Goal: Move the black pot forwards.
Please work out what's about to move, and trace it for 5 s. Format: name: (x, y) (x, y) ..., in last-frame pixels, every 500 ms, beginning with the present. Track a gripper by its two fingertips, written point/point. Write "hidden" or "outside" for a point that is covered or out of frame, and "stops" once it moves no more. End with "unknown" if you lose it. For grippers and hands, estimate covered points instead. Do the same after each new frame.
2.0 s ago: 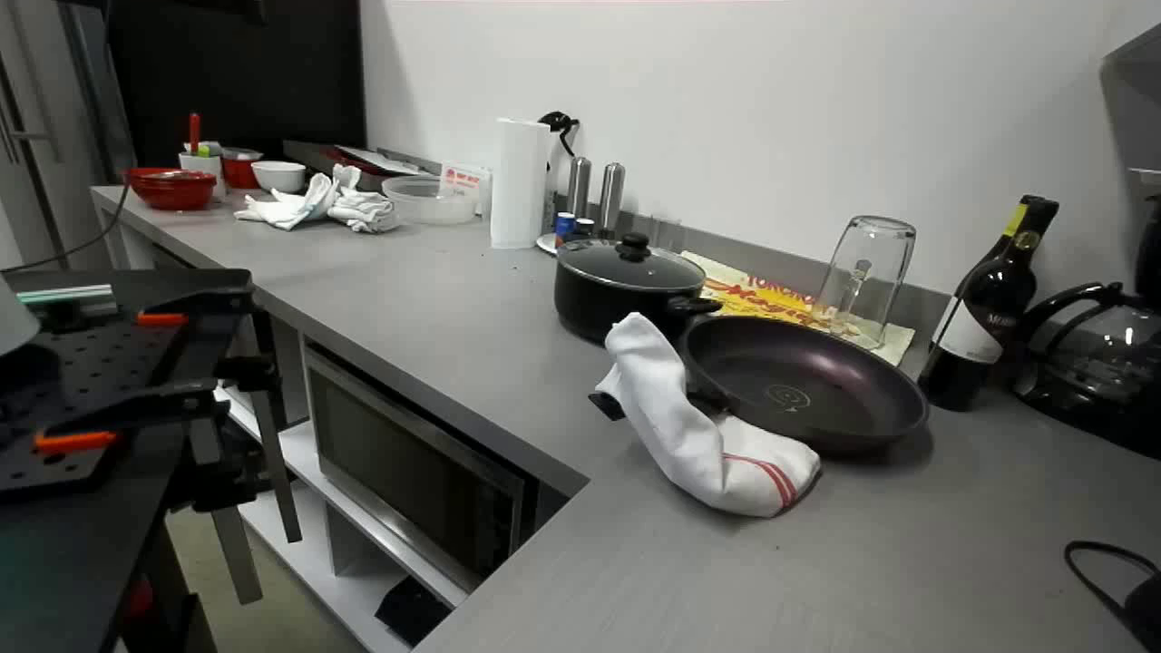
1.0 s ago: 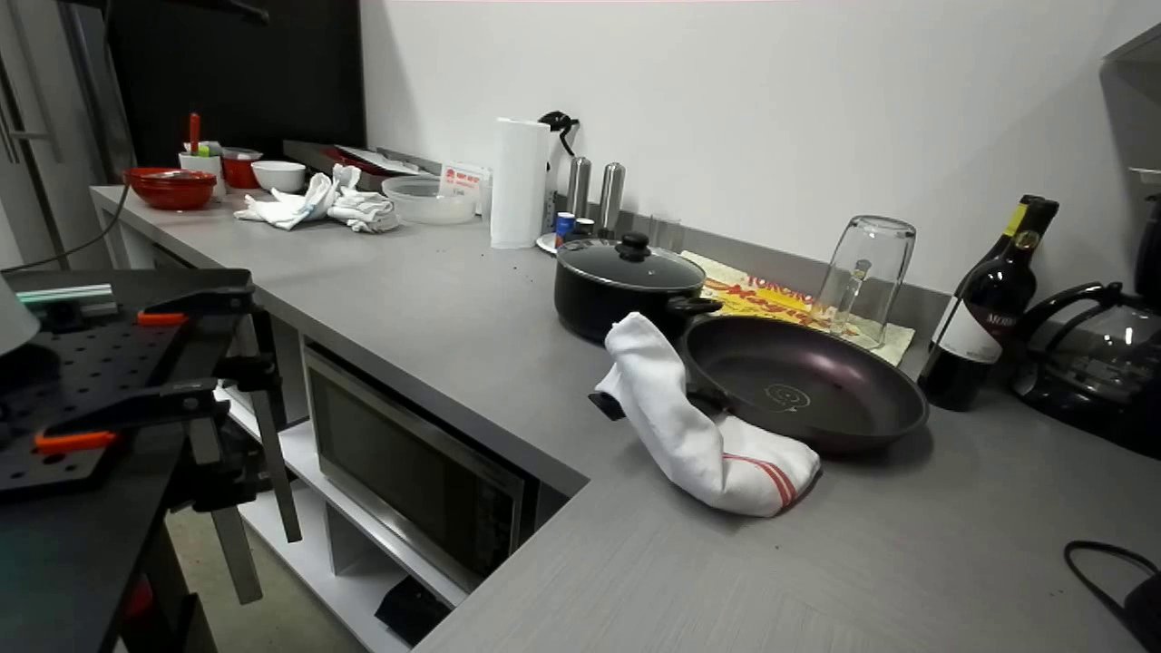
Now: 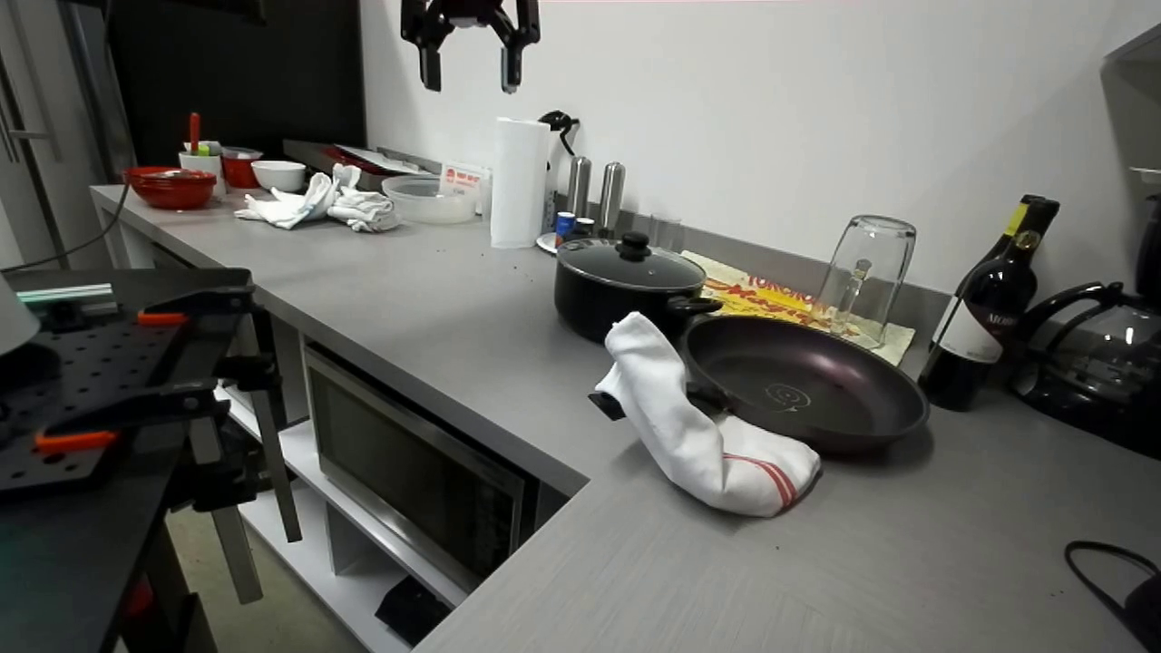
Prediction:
gripper: (509, 95)/(439, 95) (538, 129)/(476, 124) (551, 155)/(496, 147) (556, 179)/(506, 168) (561, 201)/(515, 188) (578, 204)/(535, 191) (586, 215)/(545, 201) (574, 221)/(535, 207) (568, 231)/(530, 216) stops

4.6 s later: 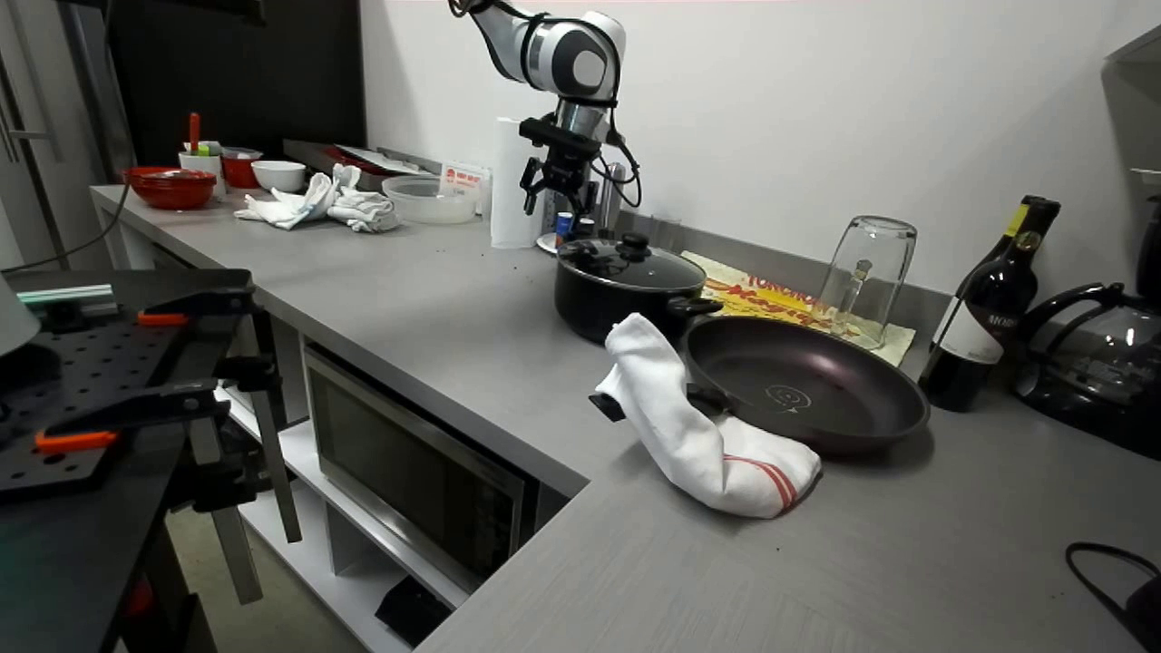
black pot with glass lid: (629, 294) (629, 294) (629, 294) (630, 294) (630, 295) (631, 295) (631, 295) (631, 292) (636, 286) (619, 284) (601, 282)
gripper: (569, 233)/(531, 217) (572, 234)/(533, 218) (577, 236)/(538, 220) (576, 246)/(538, 230) (581, 240)/(542, 224) (588, 237)/(550, 222) (584, 244)/(546, 229) (577, 243)/(555, 234) (563, 237)/(555, 234) (549, 236)/(542, 233) (523, 237)/(516, 234)

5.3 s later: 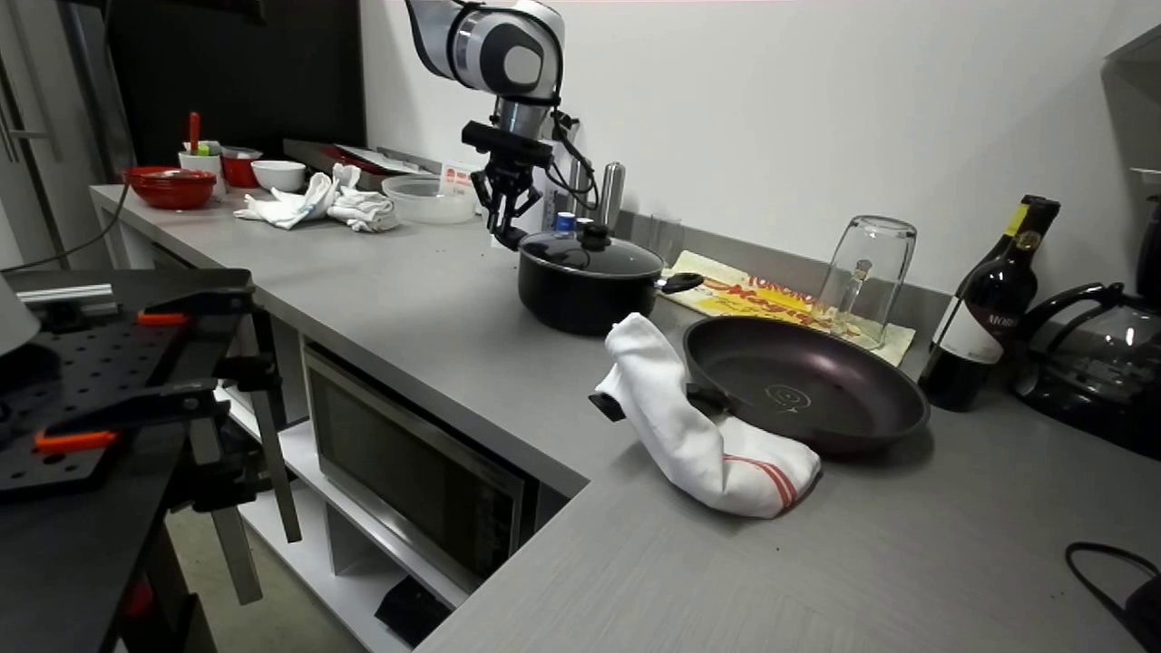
black pot with glass lid: (591, 281) (532, 282) (492, 289) (481, 296) (482, 302) (478, 307) (470, 307) stops
gripper: (501, 236)/(494, 234) (437, 236)/(429, 234) (391, 238)/(382, 236) (382, 243)/(373, 241) (384, 246)/(376, 243) (379, 248)/(370, 246) (364, 250)/(355, 248) (358, 250)/(348, 247) (368, 248)/(330, 237) (394, 232)/(338, 218) (400, 218)/(344, 207)

